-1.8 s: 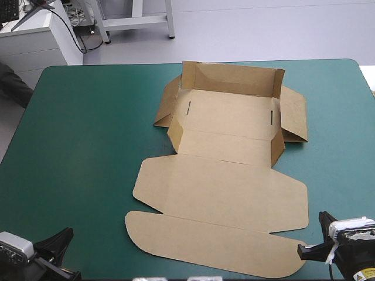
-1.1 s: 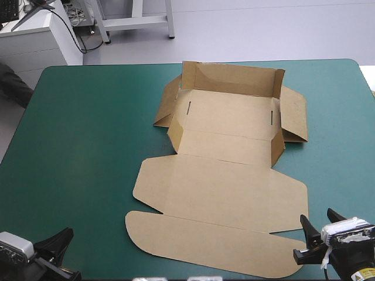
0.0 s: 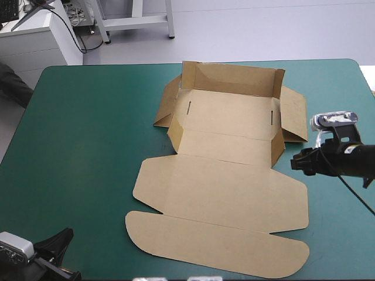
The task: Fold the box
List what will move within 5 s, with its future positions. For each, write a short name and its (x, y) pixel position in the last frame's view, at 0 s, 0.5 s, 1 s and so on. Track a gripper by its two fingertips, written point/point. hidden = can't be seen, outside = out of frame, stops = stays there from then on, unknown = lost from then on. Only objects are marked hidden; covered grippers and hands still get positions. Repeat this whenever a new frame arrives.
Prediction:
brown cardboard box: (226, 173) (226, 173) (226, 173) (225, 173) (217, 178) (210, 183) (208, 188) (214, 191) stops
right gripper: (304, 152)/(327, 148) (293, 151)/(314, 147) (282, 149)/(300, 147) (271, 148)/(287, 146) (255, 143)/(266, 140) (239, 137)/(245, 134) (227, 134)/(230, 131) (222, 134)/(223, 129) (226, 118)/(232, 111) (236, 94)/(250, 82) (247, 72)/(269, 55)

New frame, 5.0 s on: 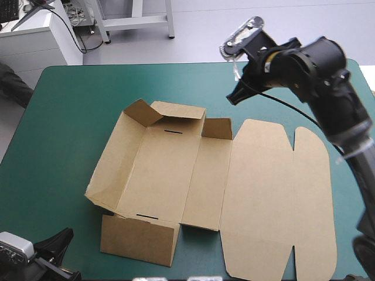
brown cardboard box: (216, 192) (216, 192) (216, 192) (216, 192) (216, 192) (216, 192) (216, 192) (216, 192) (216, 192) (214, 184) (212, 178)
left gripper: (69, 228)/(72, 231) (69, 228)/(72, 231) (69, 228)/(73, 231) (63, 227)/(83, 234) (63, 221)/(90, 231) (86, 171)/(111, 175) (88, 166)/(107, 169) (100, 174)/(115, 167) (112, 176)/(116, 174) (121, 147)/(125, 148) (132, 120)/(136, 122)
right gripper: (246, 70)/(267, 53) (299, 148)/(316, 135) (308, 213)/(314, 210) (308, 231)/(312, 229) stops

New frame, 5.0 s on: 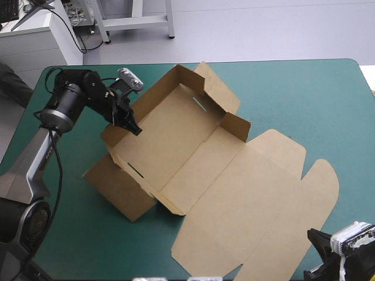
brown cardboard box: (213, 177) (206, 188) (210, 196) stops
left gripper: (129, 121)/(133, 124) (162, 106)/(164, 110) (180, 121)/(181, 124) (183, 125)/(183, 129) (177, 122)/(178, 126) stops
right gripper: (308, 231)/(312, 229) (308, 231)/(312, 229) (308, 231)/(312, 229) (308, 231)/(312, 229) (307, 232)/(313, 228) (303, 234)/(317, 226) (299, 233)/(321, 221) (295, 192)/(322, 181) (283, 127)/(309, 120) (272, 94)/(293, 88) (268, 91)/(286, 86)

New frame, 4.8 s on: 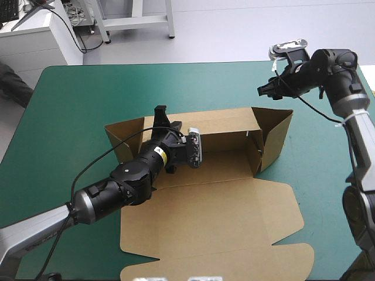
brown cardboard box: (207, 196) (207, 196) (207, 196) (206, 197) (206, 197) (206, 196) (205, 196) (203, 193) (202, 194) (207, 196) (215, 194)
left gripper: (178, 124)/(179, 128) (178, 124)/(179, 128) (178, 124)/(179, 128) (178, 124)/(179, 128) (179, 124)/(180, 128) (180, 124)/(181, 128) (183, 125)/(184, 132) (194, 130)/(195, 150) (198, 131)/(200, 159) (160, 112)/(172, 138) (96, 85)/(121, 104)
right gripper: (270, 88)/(289, 83) (265, 95)/(283, 90) (261, 108)/(277, 103) (260, 131)/(272, 129) (256, 153)/(264, 150) (246, 154)/(257, 146) (244, 149)/(255, 146) (245, 147)/(254, 145) (247, 146)/(254, 145) (252, 144)/(258, 143) (258, 140)/(265, 138)

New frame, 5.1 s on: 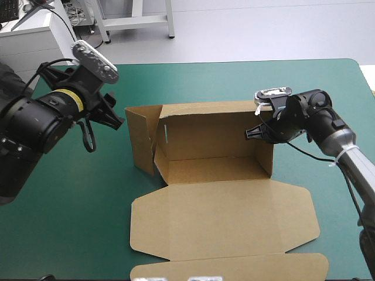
brown cardboard box: (217, 194) (221, 186) (219, 188) (219, 188) (219, 188) (219, 188) (219, 188) (220, 189) (229, 178) (243, 153) (246, 150)
left gripper: (83, 80)/(111, 97) (72, 115)/(97, 122) (76, 183)/(99, 190) (71, 224)/(76, 226) (72, 228)/(76, 230) (70, 227)/(74, 229) (69, 227)/(73, 229) (69, 227)/(73, 229) (69, 227)/(73, 229) (66, 224)/(77, 229) (58, 217)/(87, 228)
right gripper: (260, 139)/(266, 138) (256, 121)/(262, 120) (253, 124)/(259, 122) (253, 123)/(259, 122) (251, 116)/(269, 113) (257, 101)/(278, 97) (253, 113)/(274, 108) (249, 135)/(266, 131) (266, 121)/(272, 119) (292, 95)/(298, 94) (300, 92)/(307, 90)

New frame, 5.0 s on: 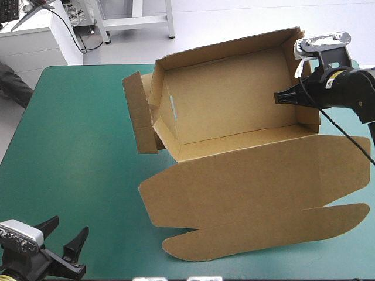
brown cardboard box: (246, 150) (246, 151) (246, 151) (246, 152) (246, 152) (246, 152) (242, 154) (236, 156) (228, 158) (209, 166) (191, 173)
left gripper: (57, 217)/(88, 228) (71, 193)/(101, 200) (81, 155)/(109, 157) (98, 126)/(116, 128) (132, 122)/(136, 126) (155, 119)/(157, 122) (158, 113)/(162, 117) (157, 112)/(169, 117) (156, 113)/(174, 118) (144, 121)/(157, 125) (132, 129)/(140, 131)
right gripper: (301, 91)/(307, 90) (300, 92)/(307, 90) (300, 92)/(306, 91) (300, 92)/(306, 91) (300, 92)/(306, 91) (297, 93)/(304, 92) (289, 96)/(296, 95) (282, 98)/(288, 97) (273, 101)/(279, 99) (253, 110)/(259, 108) (232, 119)/(238, 117)

